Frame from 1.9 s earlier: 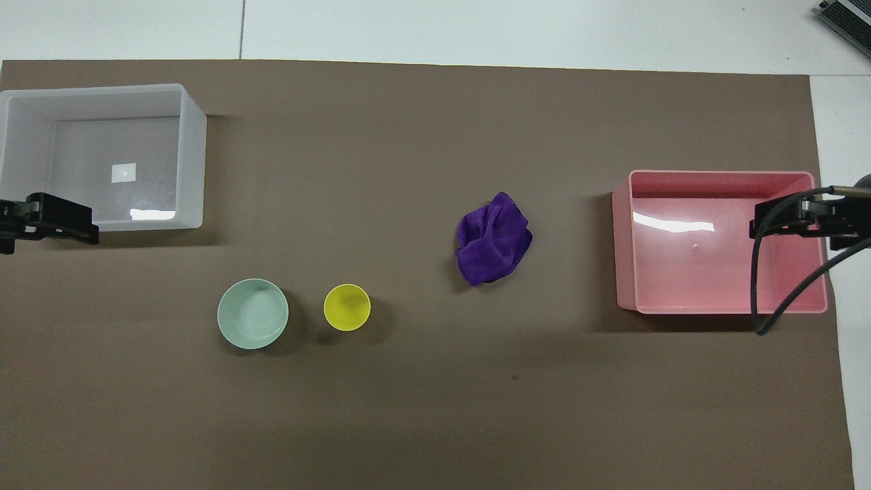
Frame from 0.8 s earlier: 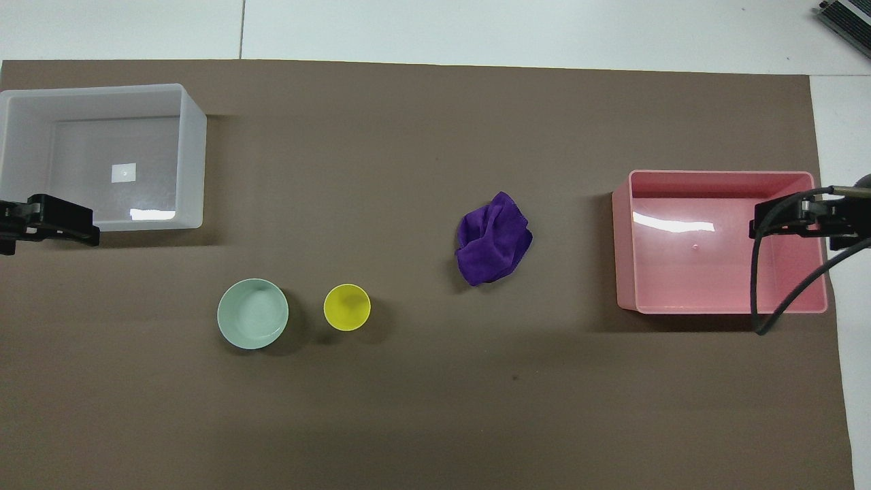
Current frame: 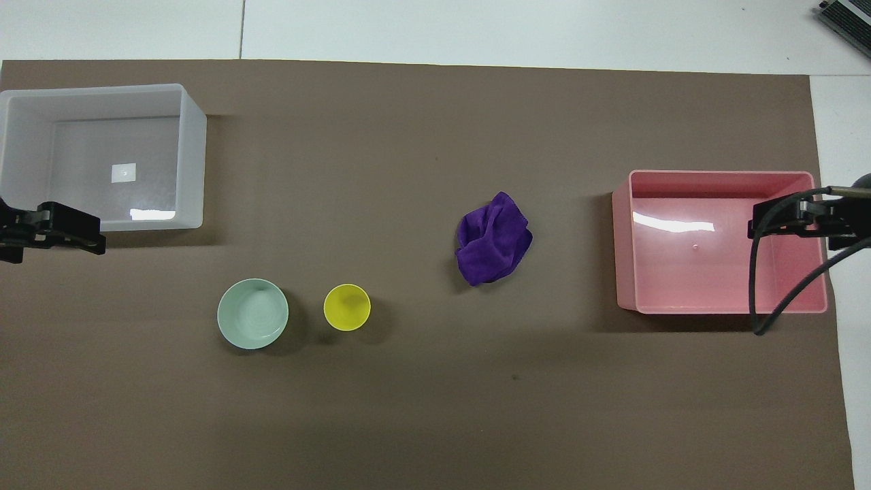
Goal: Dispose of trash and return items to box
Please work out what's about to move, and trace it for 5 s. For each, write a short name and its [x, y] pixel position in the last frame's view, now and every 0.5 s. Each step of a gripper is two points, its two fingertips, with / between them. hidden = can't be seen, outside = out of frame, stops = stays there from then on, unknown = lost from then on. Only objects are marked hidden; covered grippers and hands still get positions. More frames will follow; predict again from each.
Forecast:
pale green bowl: [253, 313] [253, 313] [253, 313] [253, 313] [252, 318] [197, 282] [100, 216] [73, 162] [93, 151] [110, 161] [110, 162]
crumpled purple cloth: [493, 240] [493, 240] [493, 240] [493, 240] [493, 240] [495, 241] [532, 221] [640, 206] [712, 218] [717, 240] [702, 247]
robot's left gripper: [94, 243]/[17, 252] [155, 280]/[86, 284] [220, 298]/[166, 300] [240, 318]/[204, 318] [224, 316]/[222, 316] [174, 291]/[172, 291] [59, 226]/[57, 226] [26, 158]/[25, 159] [74, 168]/[72, 169] [92, 156]/[61, 167] [87, 128]/[32, 142]
robot's right gripper: [831, 240]/[754, 230] [793, 229]/[720, 222] [629, 209]/[569, 201] [529, 209]/[479, 204] [519, 227]/[473, 223] [498, 238]/[491, 237] [535, 207]/[531, 207] [647, 188]/[643, 188] [737, 201]/[732, 201] [724, 233]/[720, 233] [733, 234]/[698, 233]

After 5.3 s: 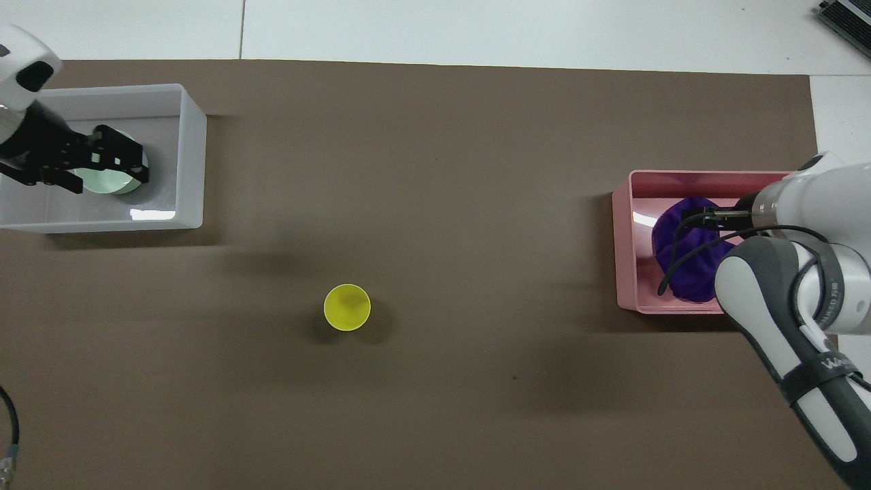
yellow cup: [347, 308] [347, 308] [347, 308] [345, 306] [322, 289] [226, 232] [86, 175] [55, 153] [86, 154] [99, 163] [98, 162]
robot's left gripper: [143, 176]/[81, 186] [260, 247]/[204, 251] [338, 298]/[289, 297] [338, 303]/[311, 304] [323, 301]/[321, 301] [212, 236]/[210, 237] [37, 186]/[36, 187] [42, 154]/[40, 154] [70, 162]/[68, 162] [96, 152]/[57, 163] [58, 155]/[2, 169]
robot's right gripper: [739, 224]/[686, 221] [756, 221]/[695, 216] [833, 234]/[759, 226] [867, 247]/[787, 238] [864, 249]/[784, 241] [863, 249]/[783, 241] [861, 249]/[782, 241] [858, 249]/[779, 241] stops

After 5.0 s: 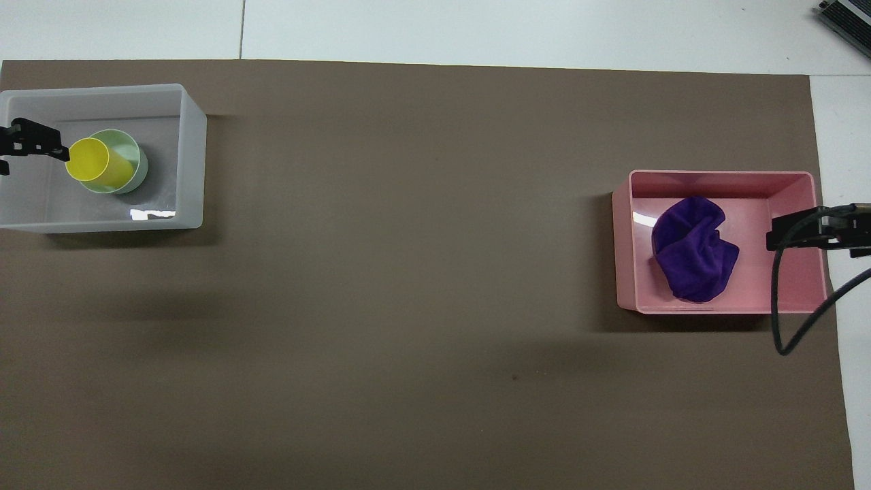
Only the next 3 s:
robot's left gripper: [61, 153]/[6, 167] [46, 190]/outside [88, 209]/[14, 213] [106, 230]/[35, 235] [89, 238]/[16, 244] stops

